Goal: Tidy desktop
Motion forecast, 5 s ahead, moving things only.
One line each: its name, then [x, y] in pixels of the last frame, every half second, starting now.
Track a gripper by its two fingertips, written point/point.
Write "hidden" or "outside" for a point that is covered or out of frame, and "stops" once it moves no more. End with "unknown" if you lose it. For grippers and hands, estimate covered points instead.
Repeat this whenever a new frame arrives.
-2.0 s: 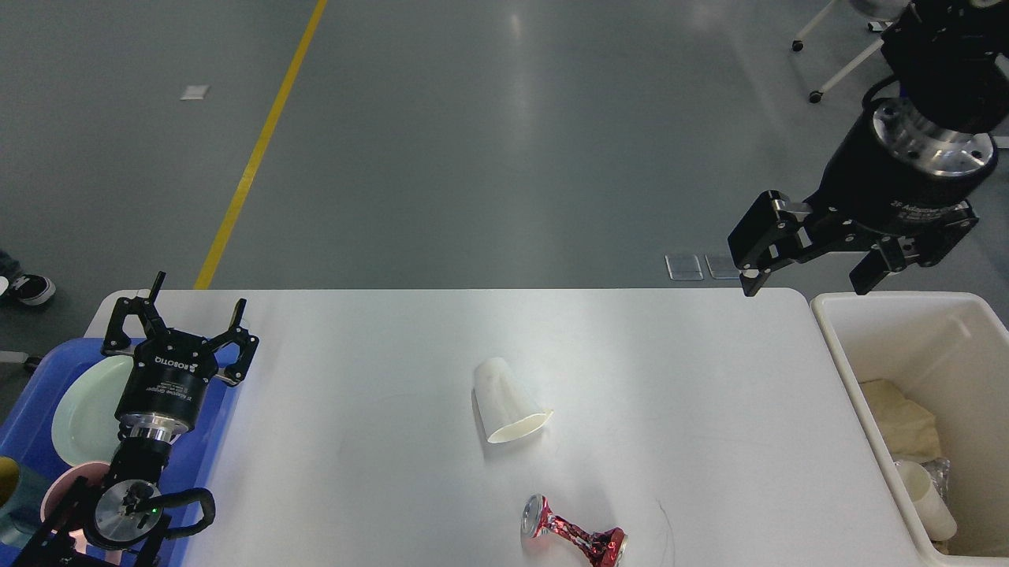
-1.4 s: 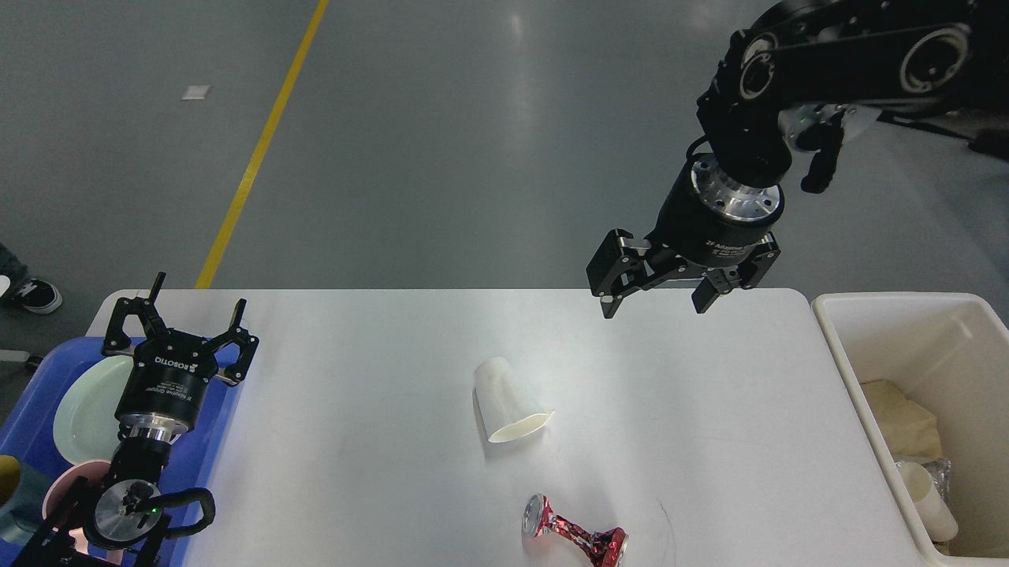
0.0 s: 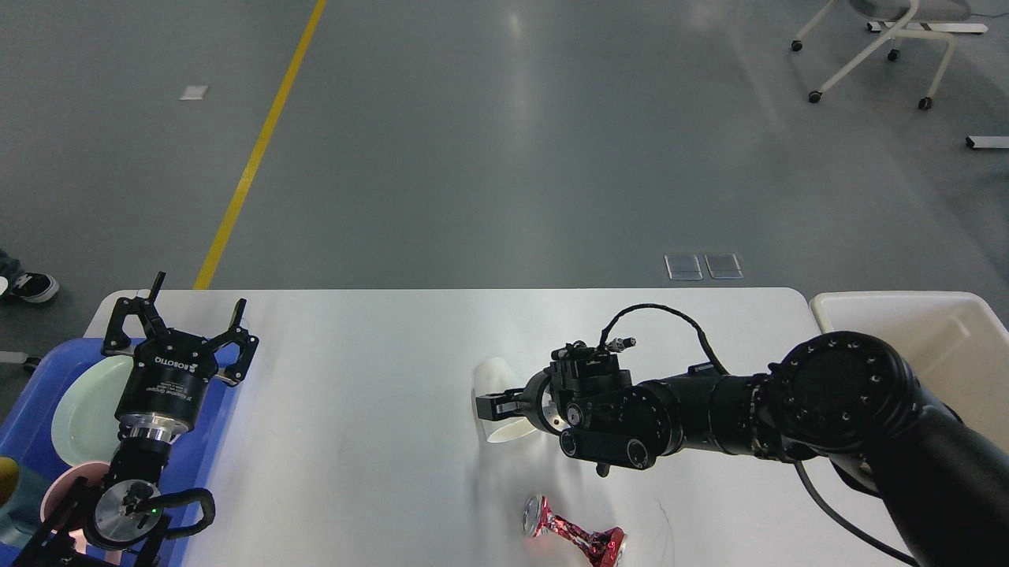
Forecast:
white paper cup: [506, 402] [502, 403] [496, 406] [489, 411] [498, 399] [572, 369] [683, 363] [755, 353] [876, 356] [972, 404] [991, 445]
robot's right gripper: [489, 402]/[545, 392] [483, 416]/[539, 408] [492, 421]/[533, 416] [511, 427]/[511, 427] [510, 419]/[510, 419] [575, 384]/[575, 384] [716, 369]/[716, 369] [767, 369]/[767, 369] [887, 352]/[887, 352] outside outside

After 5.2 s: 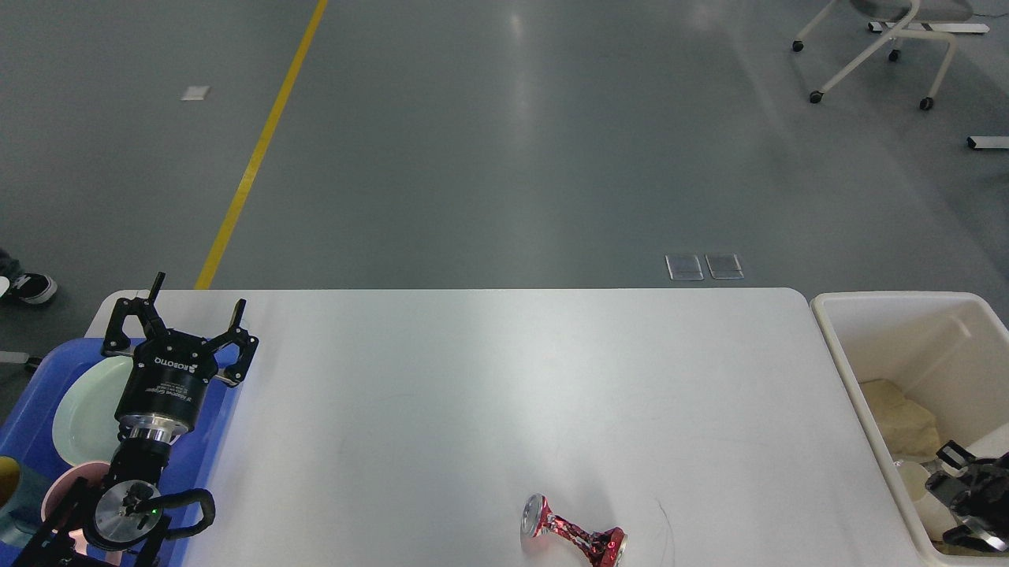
white paper cup: [990, 455] [979, 462] [980, 476] [978, 507] [978, 537] stops
robot's right gripper: [995, 483]/[995, 483] [974, 494]/[974, 494] [952, 462]/outside [952, 455]/outside [933, 354]/[1007, 386] [865, 259]/[951, 260] [818, 272]/[920, 267] [808, 275]/[912, 277] [757, 332]/[853, 328] [603, 464]/[669, 431] [537, 543]/[587, 497]

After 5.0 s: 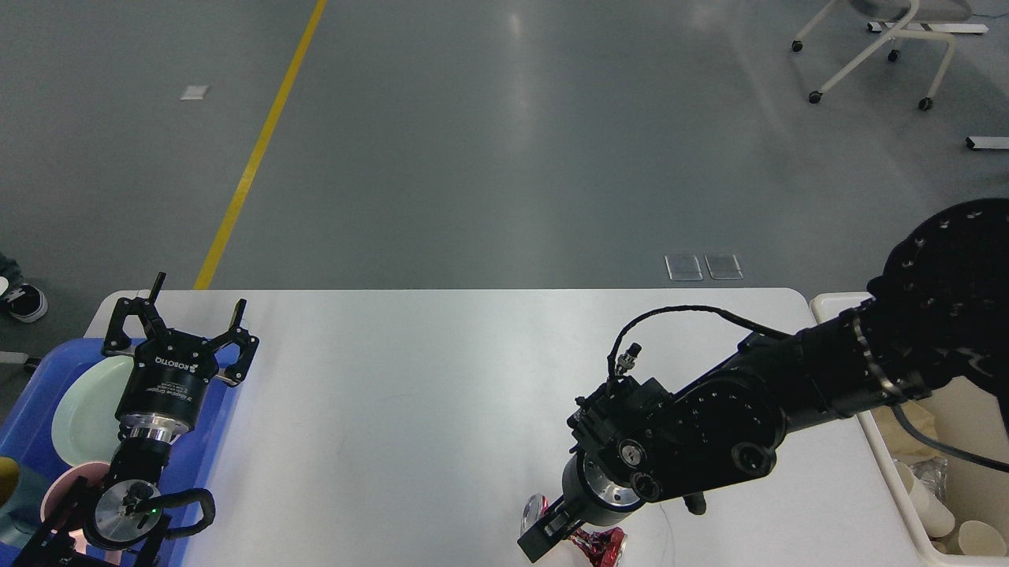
crushed red can: [574, 532] [574, 532] [574, 532] [583, 528] [642, 468] [759, 432] [778, 431] [785, 425] [943, 394] [971, 443] [967, 457]
robot's right gripper: [538, 544]/[589, 498] [530, 548]/[576, 508] [561, 539]/[576, 526] [580, 528]/[580, 528] [654, 454]/[654, 454] [755, 419]/[755, 419] [769, 418]/[769, 418] [785, 402]/[785, 402] [950, 374]/[950, 374] [990, 440]/[990, 440] [974, 474]/[974, 474]

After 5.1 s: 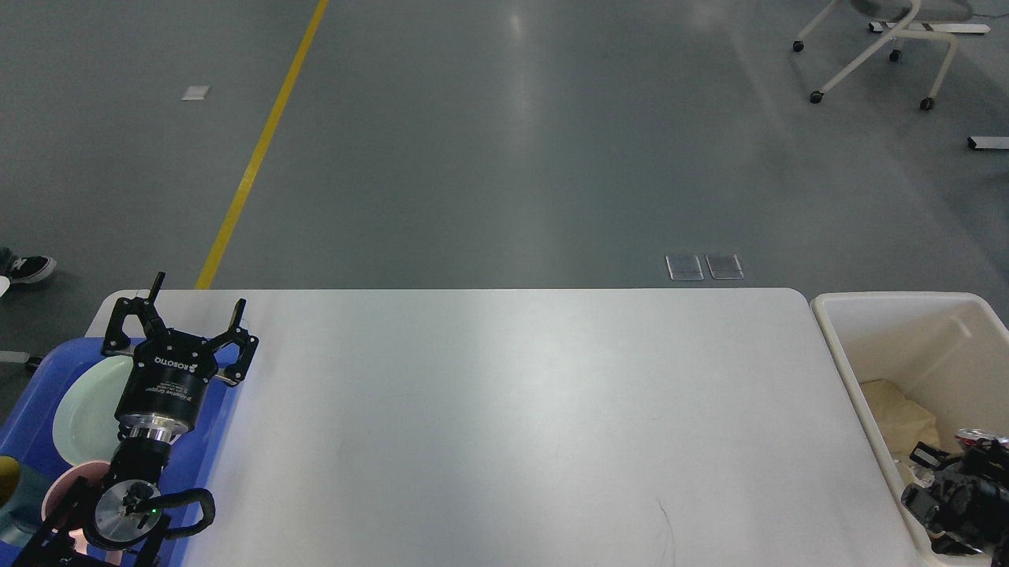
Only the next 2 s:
crushed red can: [966, 460] [930, 472] [924, 473] [922, 474] hidden
robot's right gripper: [963, 468]/[986, 480] [947, 447]/outside [952, 345]/outside [896, 217]/[899, 279] [840, 223]/[796, 272]

